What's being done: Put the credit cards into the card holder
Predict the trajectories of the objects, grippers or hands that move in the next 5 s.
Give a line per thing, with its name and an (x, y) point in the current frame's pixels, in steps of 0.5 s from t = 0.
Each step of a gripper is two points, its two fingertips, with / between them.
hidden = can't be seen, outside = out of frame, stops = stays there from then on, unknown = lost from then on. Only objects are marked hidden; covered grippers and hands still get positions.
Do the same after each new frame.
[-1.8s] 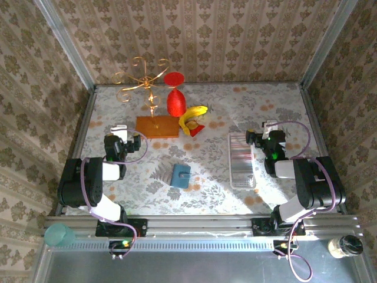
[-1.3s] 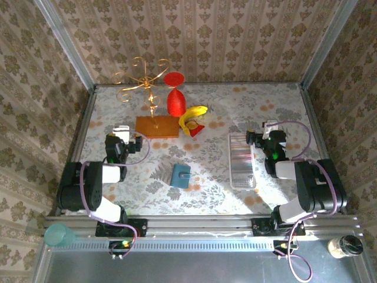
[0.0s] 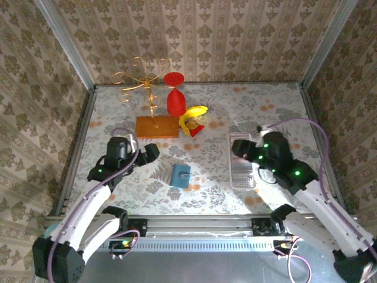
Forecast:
blue card holder: (180, 176) (180, 176) (180, 176) (180, 176) (181, 176) (182, 177) (184, 176) (184, 169) (186, 168) (184, 166) (182, 166)
robot's left gripper: (139, 155)/(156, 148) (155, 172)/(167, 170) (164, 175)/(173, 173) (168, 177)/(177, 175) (171, 176)/(178, 175) (172, 177)/(178, 176) (179, 176)/(179, 176) (176, 165)/(176, 165) stops
robot's right gripper: (234, 143)/(247, 146) (196, 172)/(200, 172) (188, 170)/(188, 170) (190, 170)/(190, 170) (190, 170)/(190, 170) (190, 170)/(190, 170) (193, 171)/(193, 171) (189, 166)/(197, 166) (185, 167)/(196, 167) (187, 167)/(196, 167) (203, 169)/(212, 170)

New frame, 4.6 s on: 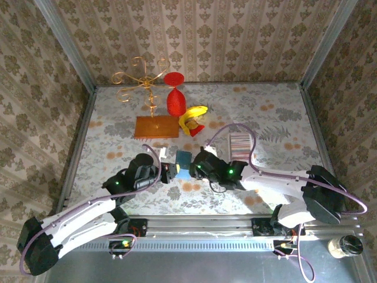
blue card holder: (183, 165) (182, 166) (185, 170) (187, 174) (190, 177) (188, 178) stops
robot's left gripper: (178, 166)/(178, 166) (177, 167)/(177, 167) (179, 168)/(179, 168) (182, 170)/(182, 170) (182, 178)/(185, 177) (172, 178)/(184, 175) (172, 178)/(183, 176) (172, 175)/(180, 174) (174, 177)/(176, 177) (175, 180)/(176, 180) (171, 181)/(177, 180)
robot's right gripper: (193, 168)/(200, 168) (200, 167)/(210, 168) (195, 169)/(204, 169) (199, 168)/(199, 168) (200, 175)/(200, 175) (197, 175)/(197, 175) (197, 175)/(197, 175) (204, 177)/(204, 177) (209, 175)/(209, 175) (208, 178)/(217, 177) (197, 181)/(207, 179)

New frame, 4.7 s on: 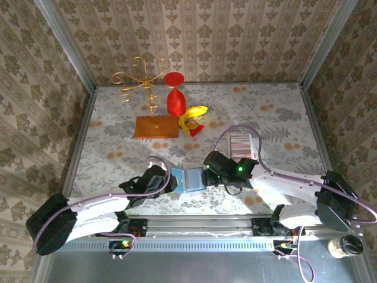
robot's left gripper: (175, 180)/(177, 180) (170, 180)/(176, 178) (172, 181)/(172, 181) (171, 182)/(171, 182) (171, 184)/(171, 184) (172, 184)/(172, 184) (172, 184)/(172, 184) (172, 184)/(172, 184) (168, 185)/(172, 184) (166, 186)/(167, 186) (165, 187)/(167, 187)
robot's right gripper: (206, 179)/(218, 177) (194, 184)/(203, 183) (192, 186)/(200, 185) (190, 185)/(199, 185) (181, 183)/(191, 184) (178, 184)/(188, 186) (173, 181)/(181, 183) (175, 181)/(178, 182) (177, 182)/(181, 184) (175, 181)/(179, 182) (187, 181)/(195, 183)

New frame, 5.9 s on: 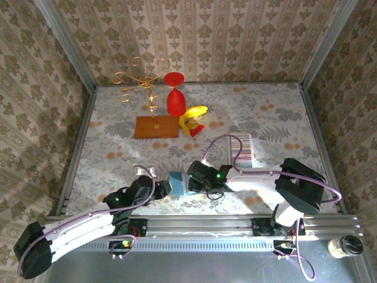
robot's right gripper: (193, 186)/(202, 187) (189, 185)/(199, 186) (184, 184)/(193, 186) (180, 183)/(190, 185) (177, 182)/(186, 184) (175, 181)/(184, 183) (181, 182)/(191, 185) (188, 186)/(199, 188) (186, 187)/(198, 189) (176, 184)/(188, 187) (173, 183)/(183, 186)

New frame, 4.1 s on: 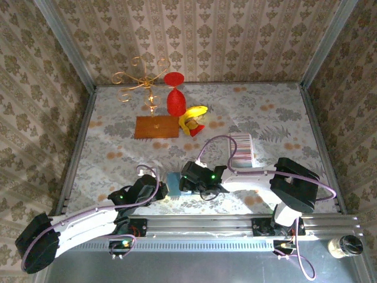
robot's left gripper: (166, 186)/(167, 186) (166, 186)/(167, 186) (166, 187)/(167, 187) (166, 187)/(167, 187) (162, 185)/(167, 183) (139, 185)/(143, 184) (127, 181)/(132, 178) (139, 177)/(145, 175) (158, 176)/(164, 175) (160, 173)/(166, 172) (162, 173)/(168, 172)
robot's right gripper: (184, 186)/(196, 188) (175, 184)/(187, 186) (172, 183)/(181, 186) (167, 181)/(175, 185) (163, 178)/(171, 182) (158, 176)/(166, 180) (144, 166)/(153, 170) (173, 160)/(183, 160) (209, 158)/(221, 150) (240, 174)/(243, 157) (243, 178)/(240, 161)

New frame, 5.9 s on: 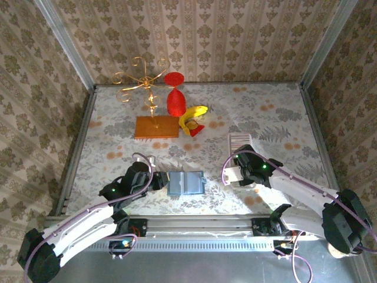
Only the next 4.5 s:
grey credit card: hidden hidden hidden hidden hidden hidden (210, 183) (203, 184) (194, 184) (192, 185)
robot's left gripper: (163, 176)/(167, 175) (164, 176)/(167, 175) (165, 176)/(168, 175) (167, 177)/(169, 177) (166, 175)/(166, 175) (169, 176)/(169, 176) (174, 179)/(174, 179) (174, 179)/(174, 179) (173, 180)/(173, 180) (171, 184)/(171, 184)
robot's right gripper: (241, 177)/(238, 164) (241, 175)/(239, 168) (241, 173)/(240, 169) (241, 173)/(241, 173) (240, 172)/(240, 172) (223, 166)/(223, 166) (211, 180)/(211, 180) (206, 181)/(206, 181) (195, 179)/(195, 179) (193, 180)/(193, 180)

